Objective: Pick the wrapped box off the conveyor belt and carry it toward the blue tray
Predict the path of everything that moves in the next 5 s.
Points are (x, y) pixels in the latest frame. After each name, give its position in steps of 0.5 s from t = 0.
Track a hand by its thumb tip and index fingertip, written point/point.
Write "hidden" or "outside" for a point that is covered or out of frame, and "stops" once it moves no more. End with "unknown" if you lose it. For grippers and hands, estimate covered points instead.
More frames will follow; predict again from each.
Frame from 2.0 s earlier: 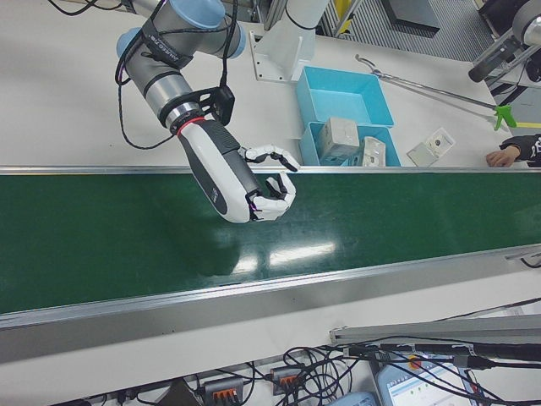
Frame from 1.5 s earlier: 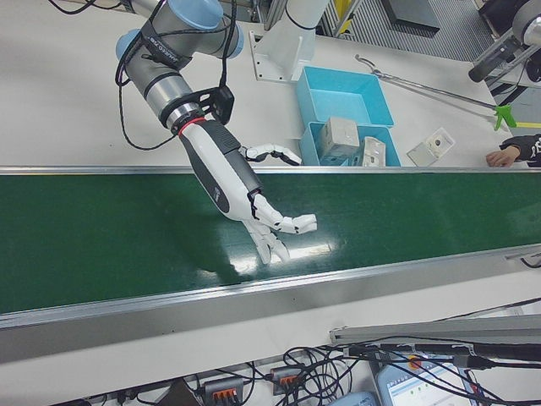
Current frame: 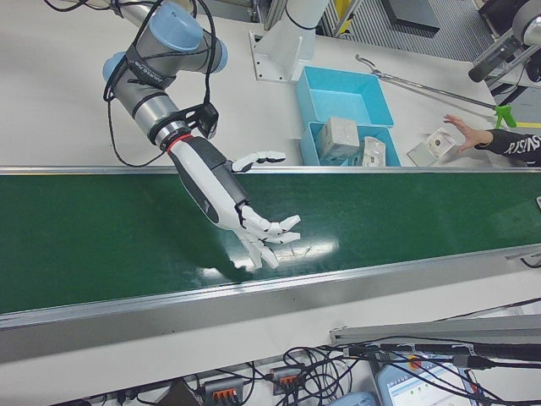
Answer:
plastic-wrapped box: (539, 203) (537, 206) (535, 208) (533, 208) (530, 207) (526, 206) (523, 206) (521, 205) (517, 204) (513, 204) (509, 204)
small white box: (431, 148) (438, 150) (455, 149) (488, 144) (521, 140) hidden hidden hidden hidden hidden hidden
white five-fingered robot hand: (285, 156)/(299, 218) (278, 156)/(291, 224) (275, 156)/(287, 227) (277, 155)/(290, 224) (280, 153)/(293, 222) (281, 153)/(295, 221) (283, 152)/(298, 221) stops
human hand: (458, 151)/(444, 121) (457, 155)/(442, 131) (467, 157)/(452, 137) (497, 154)/(483, 134) (527, 152)/(513, 130) (536, 165)/(529, 160) (518, 164)/(512, 161) (499, 162)/(492, 160) (494, 162)/(487, 160) stops

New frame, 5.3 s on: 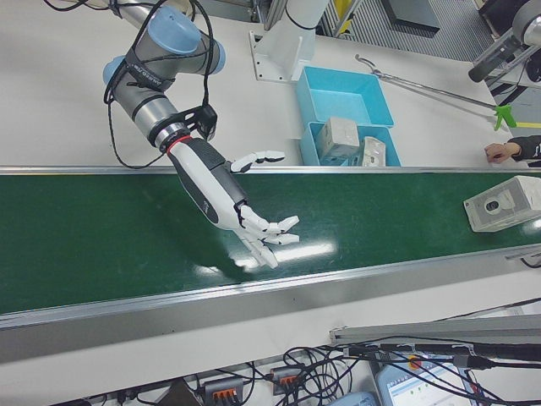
plastic-wrapped box: (506, 204) (500, 204) (494, 205) (485, 205) (477, 206) (470, 206) (463, 206) (455, 206) (442, 207) (433, 208) (423, 208)
white five-fingered robot hand: (284, 156)/(298, 218) (285, 155)/(298, 219) (286, 155)/(299, 219) (282, 159)/(292, 218) (279, 164)/(284, 217) (278, 174)/(288, 212) (277, 184)/(293, 206) (278, 188)/(297, 203) (288, 149)/(301, 215) (289, 147)/(300, 210) (290, 148)/(298, 204)

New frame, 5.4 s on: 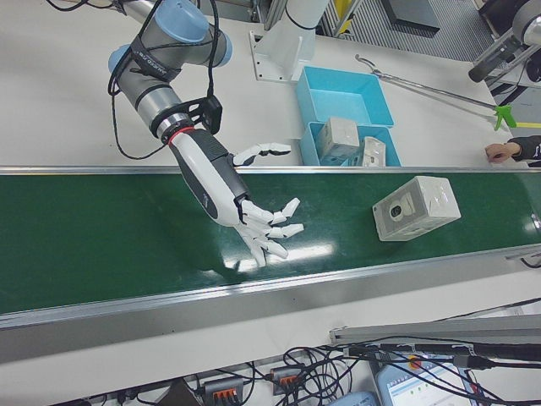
plastic-wrapped box: (417, 208) (404, 209) (392, 209) (379, 210) (367, 210) (355, 211) (342, 211) (329, 212) (317, 212) (306, 211) (295, 210)
white five-fingered robot hand: (290, 149)/(298, 200) (289, 156)/(297, 201) (288, 163)/(296, 202) (287, 170)/(296, 203) (288, 167)/(298, 209) (289, 164)/(301, 216) (292, 169)/(303, 220) (295, 174)/(306, 225) (292, 175)/(304, 226) (289, 175)/(303, 228) (286, 175)/(300, 228)

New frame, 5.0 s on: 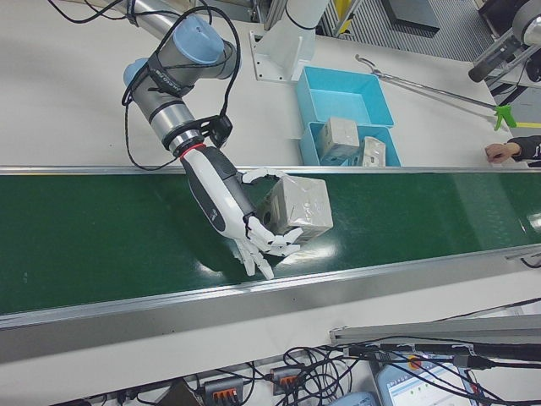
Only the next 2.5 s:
plastic-wrapped box: (295, 211) (292, 200) (289, 189) (303, 170) (346, 135) (388, 101)
white five-fingered robot hand: (287, 176)/(301, 229) (284, 165)/(295, 219) (281, 155)/(290, 209) (295, 136)/(304, 189) (336, 105)/(350, 153) (377, 74)/(396, 117)

